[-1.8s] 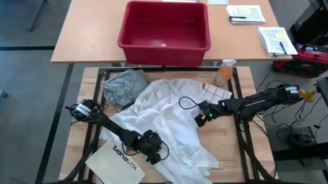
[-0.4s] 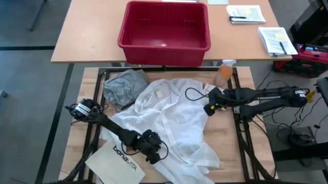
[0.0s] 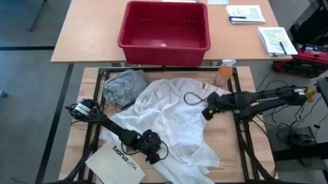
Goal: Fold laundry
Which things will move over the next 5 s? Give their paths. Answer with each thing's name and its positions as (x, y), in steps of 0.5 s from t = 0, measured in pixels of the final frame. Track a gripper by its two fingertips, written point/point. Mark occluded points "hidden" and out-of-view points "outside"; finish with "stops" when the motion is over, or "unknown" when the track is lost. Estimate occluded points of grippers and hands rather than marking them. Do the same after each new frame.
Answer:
left gripper: (152, 155)/(152, 140) (152, 155)/(152, 140) (152, 155)/(152, 140) (152, 155)/(152, 140) (152, 155)/(152, 140) (152, 155)/(152, 140) (151, 155)/(151, 140) (148, 155)/(148, 139) (146, 155)/(147, 139) (144, 155)/(146, 139) (142, 157)/(147, 142)
right gripper: (206, 113)/(209, 102) (206, 128)/(210, 117) (203, 131)/(208, 121) (202, 129)/(204, 125) (209, 126)/(211, 122) (218, 121)/(220, 118) (219, 122)/(221, 117) (218, 125)/(220, 115) (219, 143)/(217, 131) (217, 175)/(214, 163) (212, 176)/(209, 164)

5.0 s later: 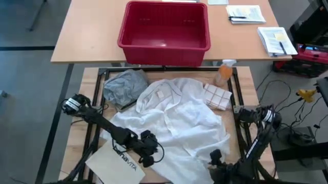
white button-up shirt: (173, 129) (173, 129) (173, 129) (173, 129) (175, 131) (175, 131) (176, 132) (178, 133) (180, 135) stops
left gripper: (142, 157)/(147, 142) (143, 157)/(147, 142) (143, 157)/(147, 142) (143, 157)/(147, 142) (152, 134)/(153, 119) (154, 105)/(152, 93) (154, 98)/(152, 89) (153, 96)/(152, 91) stops
right gripper: (212, 176)/(209, 164) (210, 176)/(208, 164) (210, 174)/(208, 162) (209, 172)/(208, 166) (213, 179)/(212, 174) (214, 181)/(213, 177) outside outside outside outside outside

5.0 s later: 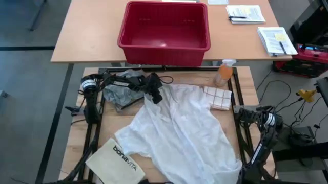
left gripper: (153, 96)/(152, 92) (152, 93)/(151, 89) (154, 85)/(152, 81) (155, 105)/(153, 95) (140, 125)/(138, 114) (122, 144)/(120, 133) (119, 144)/(118, 137) (117, 144)/(116, 141) (135, 128)/(134, 116) (151, 101)/(149, 90) (152, 96)/(153, 85)
right gripper: outside outside (226, 181)/(225, 177) (220, 164)/(220, 160) (212, 156)/(212, 148) (204, 151)/(203, 138) (204, 144)/(204, 133) (205, 137)/(204, 127) (200, 120)/(204, 109) (187, 127)/(190, 117) (181, 134)/(184, 124)

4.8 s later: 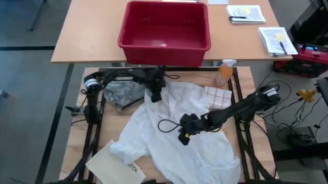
folded checkered towel: (217, 98) (217, 98) (217, 98) (217, 98) (217, 99) (218, 102) (219, 106) stops
left gripper: (153, 97)/(154, 85) (150, 96)/(151, 86) (147, 96)/(148, 86) (148, 95)/(149, 87) (165, 94)/(162, 85) (164, 101)/(163, 89) (162, 108)/(164, 94) (166, 107)/(167, 94) (169, 100)/(166, 88) (168, 93)/(164, 82) (166, 87)/(162, 77)
right gripper: (181, 134)/(184, 124) (182, 135)/(184, 125) (182, 135)/(184, 125) (185, 131)/(187, 121) (199, 106)/(203, 96) (203, 106)/(206, 98) (207, 107)/(208, 99) (207, 105)/(210, 96) (201, 101)/(204, 92) (194, 99)/(197, 93) (188, 103)/(189, 99)

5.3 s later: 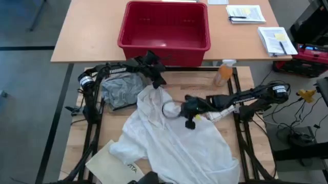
left gripper: (165, 84)/(161, 73) (162, 92)/(159, 79) (158, 97)/(156, 84) (158, 96)/(156, 83) (162, 100)/(159, 87) (165, 103)/(162, 90) (165, 103)/(162, 90) (163, 105)/(162, 92) (165, 98)/(160, 86) (164, 94)/(159, 83) (166, 96)/(162, 85)
right gripper: (183, 111)/(183, 107) (176, 128)/(177, 122) (178, 117)/(182, 106) (180, 110)/(182, 98) (178, 109)/(177, 98) (176, 109)/(172, 98) (176, 107)/(174, 103) (180, 100)/(179, 97) (189, 90)/(188, 87) (198, 83)/(197, 80) (201, 85)/(200, 81)

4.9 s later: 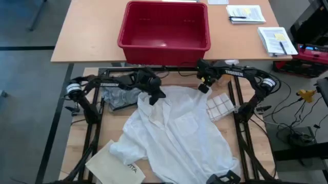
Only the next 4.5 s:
folded checkered towel: (218, 107) (218, 107) (218, 107) (218, 107) (218, 107) (219, 111) (220, 118) (220, 124) (221, 128) (221, 129)
left gripper: (165, 97)/(160, 85) (174, 96)/(168, 85) (174, 89)/(167, 80) (177, 95)/(171, 85) (181, 101)/(178, 89) (174, 102)/(172, 91) (174, 99)/(173, 90) (178, 96)/(176, 88) (180, 94)/(178, 87) (180, 94)/(178, 87)
right gripper: (200, 86)/(199, 82) (201, 84)/(202, 79) (197, 81)/(202, 74) (201, 90)/(206, 81) (207, 102)/(210, 92) (209, 111)/(211, 103) (210, 118)/(211, 111) (211, 125)/(213, 118) (211, 127)/(214, 119) (210, 122)/(215, 110)

